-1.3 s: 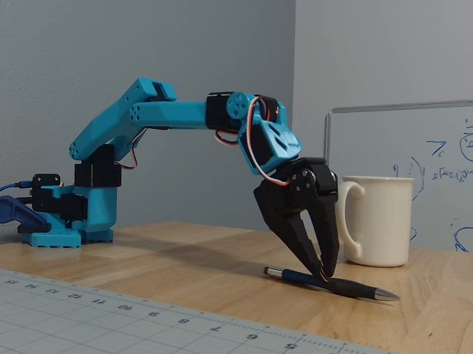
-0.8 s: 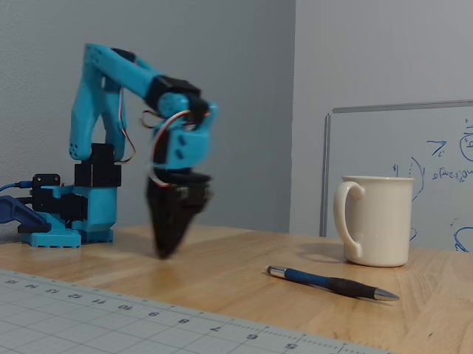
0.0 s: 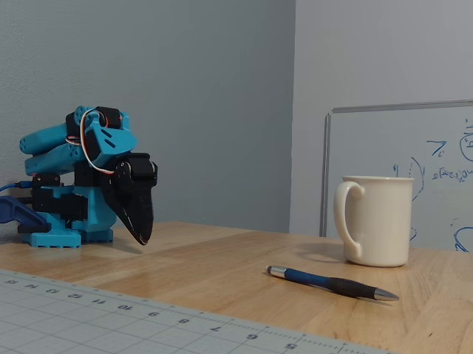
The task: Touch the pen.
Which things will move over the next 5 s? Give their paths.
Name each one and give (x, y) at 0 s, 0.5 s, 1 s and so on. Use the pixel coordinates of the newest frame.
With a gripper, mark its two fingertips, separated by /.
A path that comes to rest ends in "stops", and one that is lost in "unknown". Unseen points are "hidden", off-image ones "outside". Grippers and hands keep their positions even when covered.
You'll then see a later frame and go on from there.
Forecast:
black robot gripper: (143, 244)/(146, 241) (143, 244)/(146, 241) (143, 244)/(146, 241) (143, 244)/(146, 241) (146, 240)/(150, 237) (160, 223)/(163, 220) (187, 194)/(191, 190) (242, 177)/(246, 173) (307, 205)/(311, 200) (345, 249)/(350, 243) (341, 275)/(346, 269)

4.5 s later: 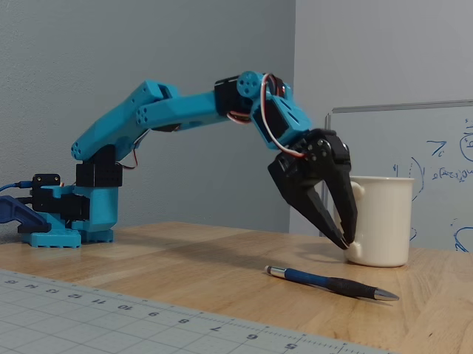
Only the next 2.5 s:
black robot gripper: (345, 249)/(350, 243) (341, 275)/(346, 269) (341, 276)/(346, 269) (339, 281)/(344, 276) stops

